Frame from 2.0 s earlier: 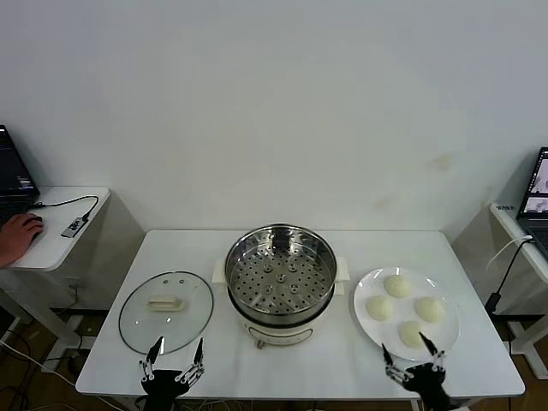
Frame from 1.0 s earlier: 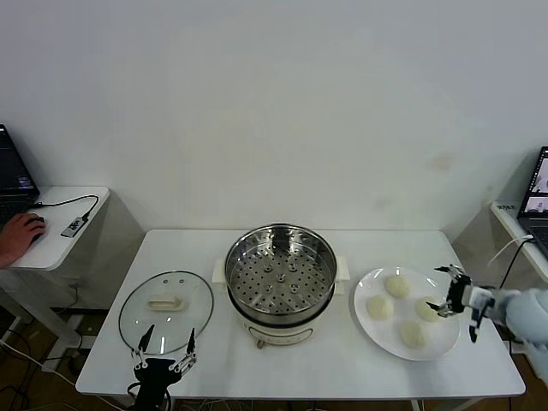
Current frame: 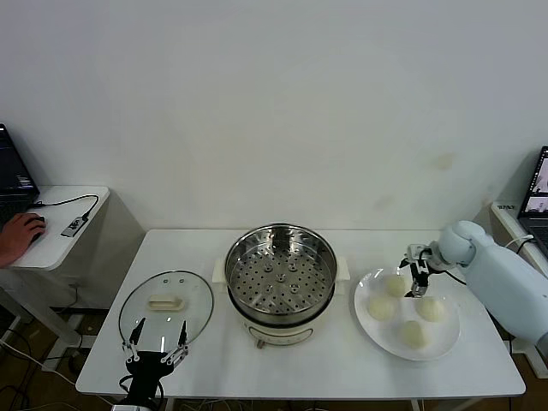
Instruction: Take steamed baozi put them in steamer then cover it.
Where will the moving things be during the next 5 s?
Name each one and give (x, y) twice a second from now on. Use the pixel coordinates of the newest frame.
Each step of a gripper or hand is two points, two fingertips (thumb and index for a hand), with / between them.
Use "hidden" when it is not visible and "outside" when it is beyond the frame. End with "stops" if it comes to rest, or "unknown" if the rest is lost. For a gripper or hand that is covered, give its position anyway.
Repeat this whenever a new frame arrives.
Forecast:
white baozi: (397, 286) (397, 285) (398, 283) (390, 260) (352, 226) (304, 224) (282, 240) (275, 247) stops
robot's left gripper: (146, 317)/(187, 320) (147, 315)/(187, 318) (146, 315)/(186, 318) (147, 313)/(187, 316) (145, 309)/(186, 312) (144, 307)/(185, 310) (141, 307)/(182, 310) (141, 307)/(182, 310) (140, 303)/(181, 307) stops
robot's right gripper: (397, 272)/(402, 299) (395, 273)/(400, 298) (395, 273)/(399, 292) (383, 236)/(388, 257) (322, 205)/(331, 227) (272, 227)/(288, 245) (264, 240)/(284, 253) (263, 242)/(289, 255) (294, 220)/(314, 247) (366, 244)/(377, 276) (391, 283)/(400, 315)

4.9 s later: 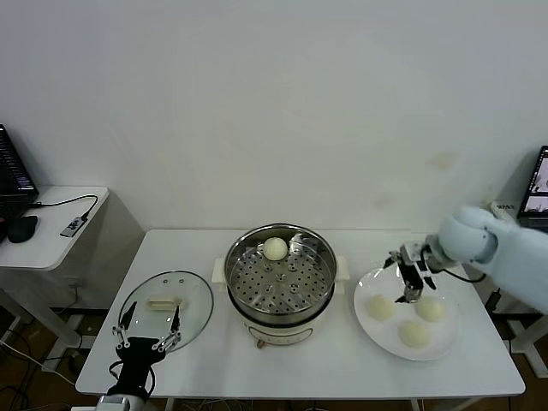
white baozi: (379, 307) (379, 307) (380, 306) (381, 305) (383, 273) (336, 241) (284, 248) (261, 259) (255, 266) (251, 271) (251, 271)
robot's left gripper: (138, 301)/(179, 305) (134, 303)/(176, 307) (132, 303)/(174, 307) (133, 302)/(175, 306) (136, 297)/(178, 301) (134, 293)/(176, 298) (129, 291)/(172, 295) (129, 291)/(172, 294) (129, 290)/(172, 294) (133, 289)/(176, 293) (136, 293)/(178, 298)
robot's right gripper: (389, 278)/(398, 310) (386, 291)/(395, 321) (375, 293)/(383, 321) (378, 295)/(383, 316) (379, 254)/(383, 277) (320, 224)/(323, 249) (269, 243)/(271, 266) (251, 257)/(252, 280) (255, 248)/(258, 278) (318, 234)/(326, 266) (384, 265)/(395, 299)

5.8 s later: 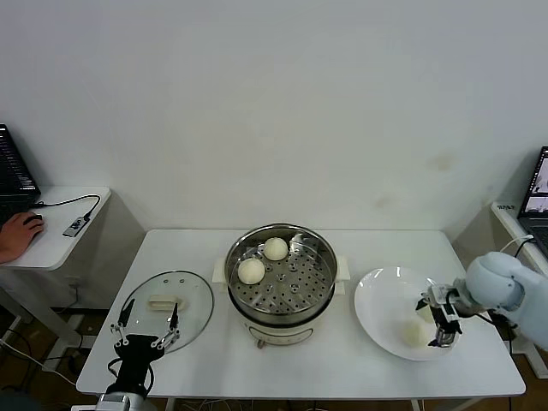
white baozi: (414, 334) (415, 334) (415, 331) (403, 295) (366, 241) (309, 250) (282, 277) (276, 286) stops
robot's right gripper: (417, 313)/(427, 347) (412, 320)/(421, 352) (410, 322)/(417, 346) (404, 280)/(409, 304) (353, 219)/(359, 243) (289, 248)/(302, 271) (265, 275)/(285, 292) (263, 283)/(286, 296) (261, 277)/(292, 294) (307, 238)/(329, 267) (378, 251)/(390, 285)

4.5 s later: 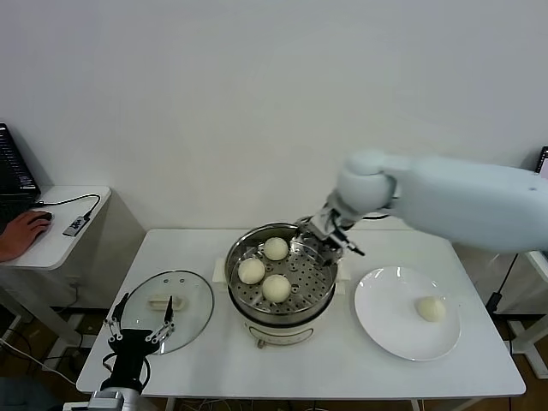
white baozi: (430, 308) (430, 308) (430, 308) (430, 308) (430, 308) (432, 303) (427, 285) (384, 247) (324, 238) (299, 249) (299, 261)
robot's right gripper: (307, 238)/(329, 267) (378, 251)/(390, 285) (431, 286)/(440, 319) (439, 294)/(445, 325) (426, 294)/(431, 320) (429, 297)/(433, 317) (425, 274)/(428, 295) (378, 234)/(380, 256) (321, 228)/(321, 251) (300, 243)/(300, 264) (299, 253)/(299, 274)

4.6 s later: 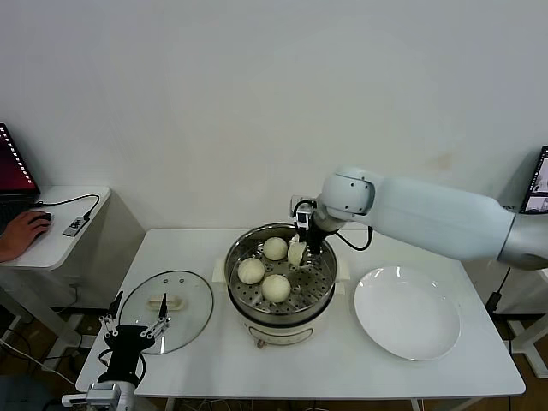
white baozi: (299, 253) (299, 263) stops
human hand: (21, 217)/(45, 213) (21, 217)/(45, 213) (21, 217)/(44, 213) (21, 217)/(44, 213) (21, 217)/(45, 213) (21, 217)/(45, 213) (20, 217)/(44, 213) (18, 217)/(41, 214) (15, 218)/(38, 214) (11, 216)/(31, 211) (5, 220)/(18, 214)
robot's left gripper: (124, 290)/(167, 292) (125, 290)/(167, 292) (125, 290)/(168, 293) (127, 292)/(169, 294) (132, 298)/(174, 299) (129, 297)/(170, 305) (156, 303)/(173, 324) (161, 288)/(166, 309) (160, 279)/(162, 299) (164, 274)/(166, 294) (166, 277)/(167, 287)
robot's right gripper: (300, 246)/(300, 267) (299, 253)/(298, 275) (306, 236)/(306, 267) (317, 217)/(307, 249) (343, 209)/(319, 235) (429, 252)/(393, 262) (524, 297)/(477, 291) outside/(513, 313) outside/(523, 319) outside/(518, 321) outside/(514, 323)

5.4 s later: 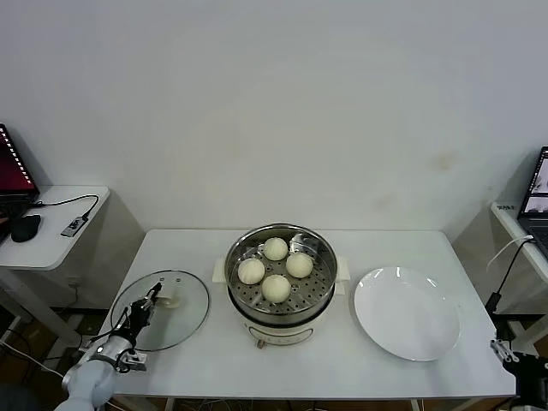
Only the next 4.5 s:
glass lid with cream handle: (160, 310) (146, 291) (156, 273) (201, 261) (242, 259) (267, 262) (281, 267) stops
human hand: (0, 224)/(8, 219) (0, 224)/(8, 220) (0, 224)/(9, 220) outside (11, 218)/(29, 211) (13, 219)/(36, 215) stops
robot's left gripper: (164, 282)/(164, 284) (144, 269)/(145, 271) (145, 235)/(146, 237) (195, 227)/(196, 229) (240, 224)/(241, 226) (271, 227)/(271, 230) (282, 233)/(283, 235) (285, 234)/(285, 237) (284, 235)/(285, 237) (279, 229)/(281, 245)
robot's right gripper: outside/(505, 320) (545, 325)/(494, 317) (515, 319)/(467, 315) (477, 314)/(434, 313) (465, 315)/(424, 315) (462, 316)/(421, 317) (460, 317)/(420, 318) stops

